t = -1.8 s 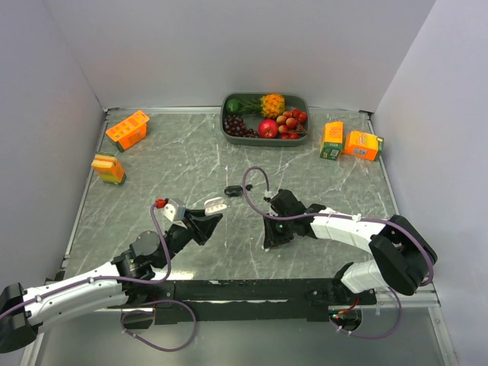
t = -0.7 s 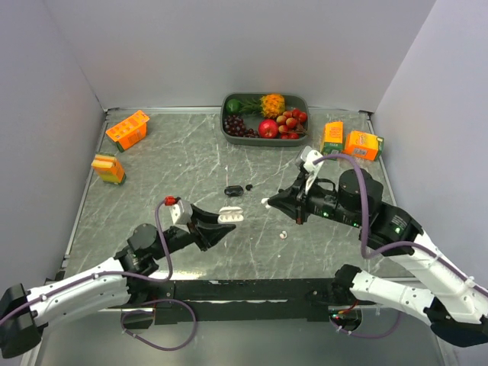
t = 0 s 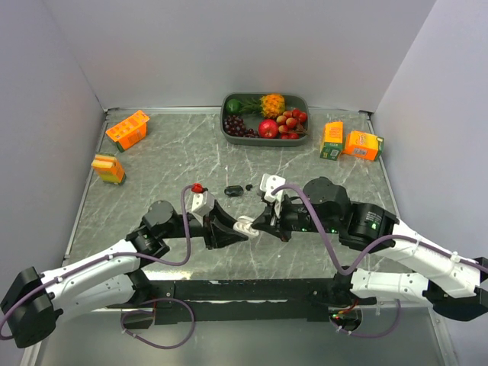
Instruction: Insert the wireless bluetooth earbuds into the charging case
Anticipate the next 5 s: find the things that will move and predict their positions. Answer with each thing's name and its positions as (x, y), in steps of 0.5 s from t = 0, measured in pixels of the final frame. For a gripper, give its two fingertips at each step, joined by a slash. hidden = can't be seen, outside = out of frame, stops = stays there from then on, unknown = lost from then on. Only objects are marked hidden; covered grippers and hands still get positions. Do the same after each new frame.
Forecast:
white charging case: (246, 226) (246, 233) (246, 234) (245, 231) (244, 228) (244, 226) (237, 221) (233, 218) (234, 220) stops
robot's left gripper: (247, 230)/(248, 237) (247, 236)/(247, 244) (247, 236)/(247, 244) (248, 233)/(248, 241) (247, 230)/(247, 238) (245, 229)/(245, 236) (235, 224)/(237, 231) (234, 221)/(236, 228) (234, 223)/(237, 230) stops
robot's right gripper: (252, 224)/(252, 224) (247, 228)/(247, 228) (244, 229)/(244, 229) (242, 227)/(242, 227) (239, 230)/(243, 220) (276, 195)/(286, 184) (284, 233)/(290, 231) (284, 237)/(286, 236) (288, 235)/(291, 235) (285, 238)/(287, 238) (275, 233)/(280, 233)

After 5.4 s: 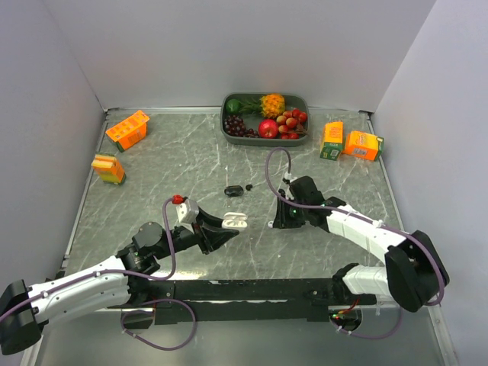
robot's right gripper: (274, 225)/(279, 225) (273, 220)/(279, 219) (272, 219)/(278, 219) (270, 220)/(274, 220) (271, 223)/(272, 223) (268, 227)/(268, 227) (266, 226)/(270, 228) (268, 223)/(277, 226) (268, 217)/(274, 216) (262, 224)/(270, 222) (261, 226)/(268, 224)

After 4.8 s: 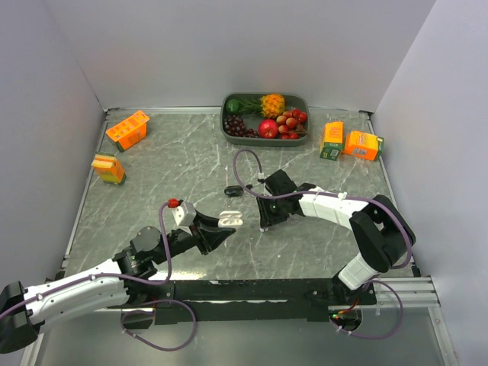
white charging case: (230, 219) (230, 219) (230, 219) (230, 219) (230, 219) (230, 219) (230, 218) (233, 216) (238, 211) (240, 206) (238, 201)
white earbud: (264, 229) (264, 229) (264, 229) (264, 229) (263, 229) (262, 228) (263, 219) (269, 204) (269, 203) (265, 199) (260, 203)
robot's left gripper: (231, 222)/(235, 229) (231, 223)/(235, 229) (231, 222)/(234, 228) (231, 222)/(234, 229) (231, 222)/(234, 229) (231, 223)/(234, 229) (231, 221)/(234, 228) (233, 220)/(237, 226) (239, 217)/(243, 222) (243, 211)/(247, 216) (239, 205)/(242, 211)
robot's right gripper: (262, 226)/(268, 224) (259, 227)/(268, 225) (260, 225)/(269, 223) (264, 225)/(271, 223) (265, 225)/(269, 225) (264, 228)/(264, 228) (265, 214)/(265, 214) (276, 200)/(276, 200) (275, 198)/(275, 198) (270, 195)/(270, 195) (265, 198)/(265, 198)

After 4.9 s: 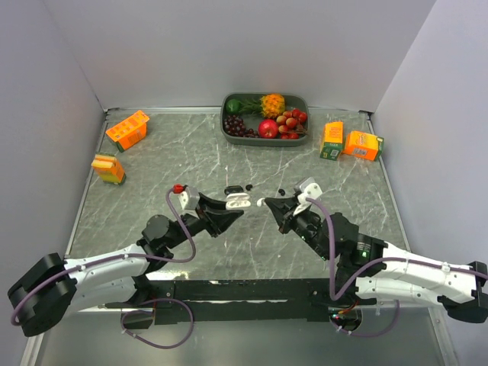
white earbud: (261, 202) (255, 205) (253, 201) (249, 198) (245, 198) (245, 198) stops
robot's right gripper: (266, 198)/(266, 198) (259, 201)/(259, 201) (258, 197)/(258, 197) (253, 196)/(253, 196) (247, 197)/(247, 197) (247, 196)/(247, 196) (247, 195)/(247, 195) (247, 196)/(247, 196) (248, 196)/(248, 196) (245, 200)/(245, 200) (244, 201)/(244, 201)

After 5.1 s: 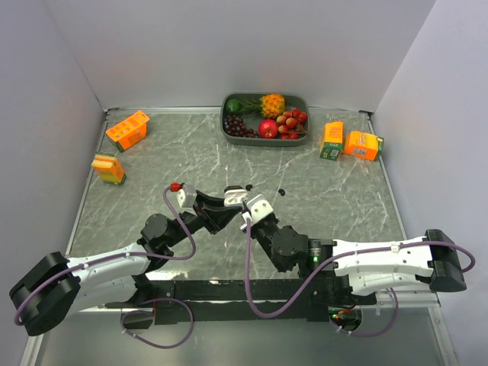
white charging case: (236, 197) (236, 200) (244, 223) (243, 222) (241, 219) (224, 199) (203, 177) (202, 177) (203, 186) stops
robot's left gripper: (238, 202)/(241, 207) (237, 203)/(240, 210) (245, 226)/(245, 234) (246, 225)/(246, 233) (244, 220)/(245, 228) (231, 203)/(234, 209) (200, 185)/(204, 182) (204, 187)/(209, 184) (203, 192)/(210, 187) (192, 193)/(202, 186) (181, 187)/(202, 181)
robot's right gripper: (244, 201)/(244, 200) (254, 188)/(270, 179) (244, 195)/(258, 184) (244, 208)/(256, 196) (242, 211)/(253, 199) (253, 197)/(267, 186) (251, 204)/(265, 194) (253, 206)/(267, 197) (254, 206)/(268, 197) (254, 206)/(268, 197) (258, 202)/(274, 194)

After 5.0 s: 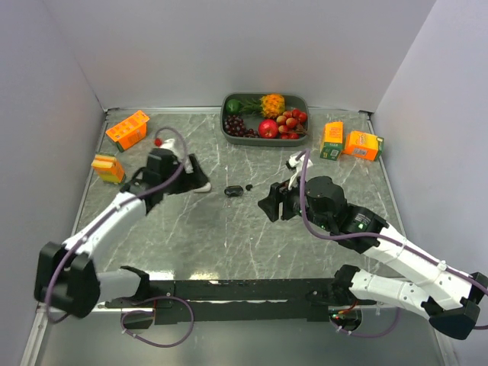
robot's left gripper: (184, 185)/(207, 180) (200, 192)/(220, 178) (222, 197)/(245, 190) (221, 197)/(245, 193) (219, 199)/(242, 195) (221, 197)/(244, 192) (223, 197)/(245, 191) (222, 197)/(243, 190) (222, 197)/(242, 191) (222, 197)/(239, 191) (215, 200)/(232, 194)
robot's right gripper: (259, 202)/(275, 194) (266, 198)/(288, 192) (272, 197)/(293, 192) (273, 200)/(294, 195) (273, 200)/(294, 194) (273, 201)/(294, 195) (274, 203)/(295, 197) stops

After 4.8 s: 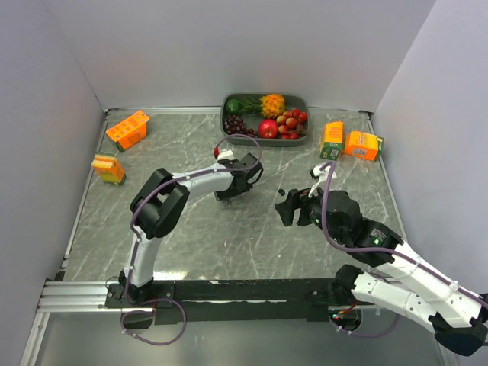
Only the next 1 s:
robot's left gripper: (219, 196)/(236, 191) (208, 207)/(226, 203) (224, 197)/(240, 205)

